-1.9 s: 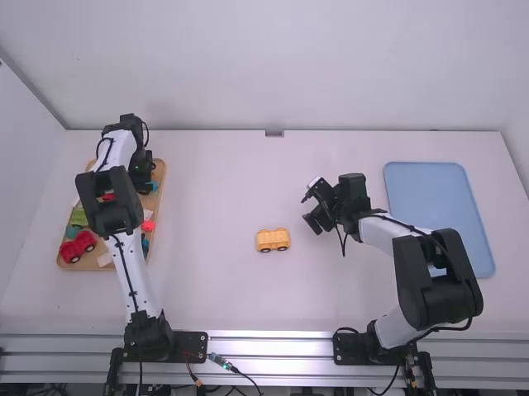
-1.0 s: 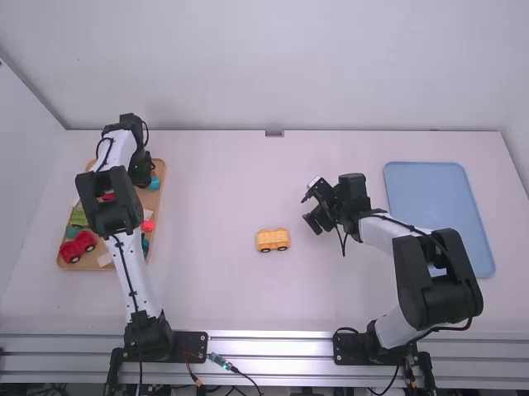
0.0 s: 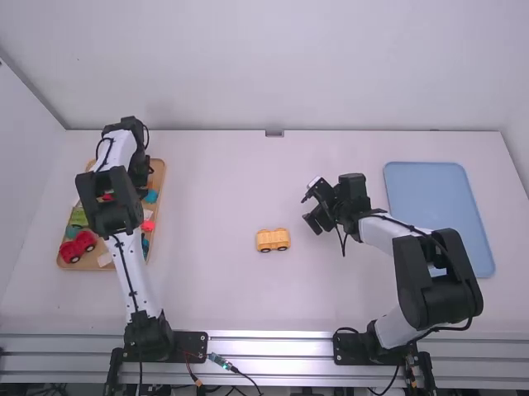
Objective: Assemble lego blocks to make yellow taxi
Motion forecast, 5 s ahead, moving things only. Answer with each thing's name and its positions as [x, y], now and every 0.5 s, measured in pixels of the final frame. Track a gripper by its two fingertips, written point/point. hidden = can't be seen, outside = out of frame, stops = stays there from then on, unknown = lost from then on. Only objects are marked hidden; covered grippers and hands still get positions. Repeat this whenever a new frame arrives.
small teal lego brick: [150, 196] [153, 190] [152, 190] [152, 191] [152, 192] [153, 187] [154, 182] [154, 181] [154, 181] [154, 181] [148, 195]
robot's left gripper: [137, 200]/[139, 176] [141, 194]/[142, 178] [139, 193]/[140, 181] [139, 192]/[140, 181] [140, 190]/[140, 183] [144, 193]/[144, 174] [145, 186]/[145, 178] [145, 186]/[146, 179] [141, 177]/[145, 170] [137, 170]/[144, 164] [157, 164]/[164, 159]
robot's right gripper: [304, 216]/[325, 194] [304, 216]/[325, 194] [304, 216]/[325, 195] [304, 216]/[326, 195] [304, 216]/[326, 195] [304, 216]/[325, 195] [304, 217]/[326, 195] [304, 217]/[326, 195] [304, 217]/[326, 195] [303, 212]/[326, 192] [298, 206]/[321, 187]

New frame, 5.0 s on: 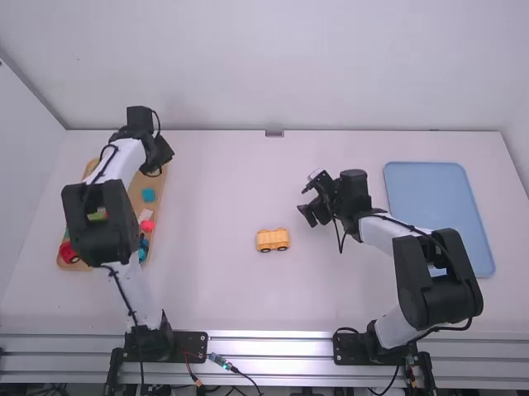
small yellow lego brick: hidden hidden [247, 195] [253, 199] [258, 201] [258, 198] [258, 197] [260, 197] [273, 202] [306, 223] [320, 243]
robot's left gripper: [157, 164]/[164, 159] [206, 175]/[212, 177] [252, 199]/[254, 206] [260, 207]/[260, 217] [263, 201]/[261, 211] [263, 200]/[262, 210] [262, 200]/[261, 210] [264, 188]/[260, 222] [252, 188]/[260, 212] [240, 176]/[249, 205] [234, 177]/[245, 205]
robot's right gripper: [298, 206]/[321, 187] [282, 195]/[302, 175] [275, 202]/[284, 178] [264, 214]/[265, 187] [258, 213]/[258, 188] [255, 207]/[257, 189] [256, 204]/[256, 193] [255, 202]/[256, 192] [268, 206]/[271, 199] [302, 224]/[307, 216] [317, 246]/[320, 238]

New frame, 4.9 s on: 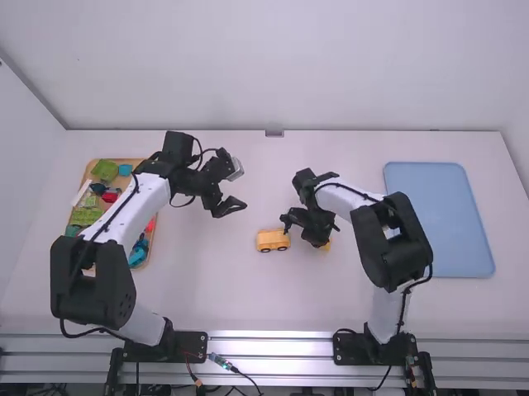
robot's left gripper: [235, 177]/[245, 206] [234, 176]/[245, 205] [234, 173]/[245, 202] [248, 189]/[251, 222] [271, 206]/[273, 240] [268, 216]/[272, 249] [268, 216]/[272, 249] [268, 219]/[272, 251] stops
robot's right gripper: [317, 244]/[320, 236] [313, 251]/[322, 224] [305, 207]/[318, 174] [309, 244]/[322, 213] [314, 262]/[322, 231] [313, 254]/[319, 226] [312, 253]/[317, 228] [311, 251]/[314, 231] [312, 248]/[314, 235] stops

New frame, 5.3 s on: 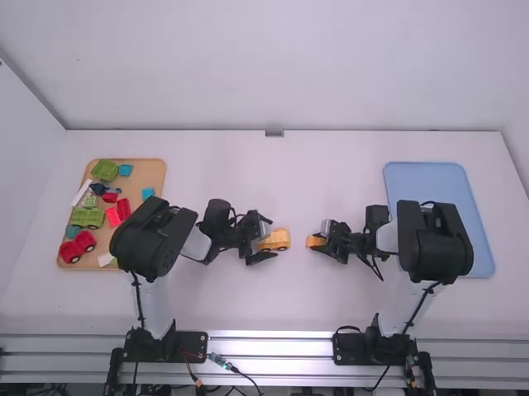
small yellow lego brick: [317, 243] [316, 243] [315, 243] [310, 242] [302, 240] [293, 239] [285, 237] [281, 237] [281, 237] [281, 238] [277, 239]
robot's left gripper: [272, 223]/[277, 254] [273, 226]/[277, 251] [276, 231]/[278, 252] stops
robot's right gripper: [311, 246]/[313, 237] [311, 246]/[312, 237] [310, 246]/[312, 237] [306, 247]/[307, 238] [292, 243]/[292, 234] [287, 241]/[287, 231] [280, 244]/[280, 234] [275, 243]/[275, 234] [274, 241]/[274, 232] [273, 242]/[274, 233] [268, 246]/[269, 236]

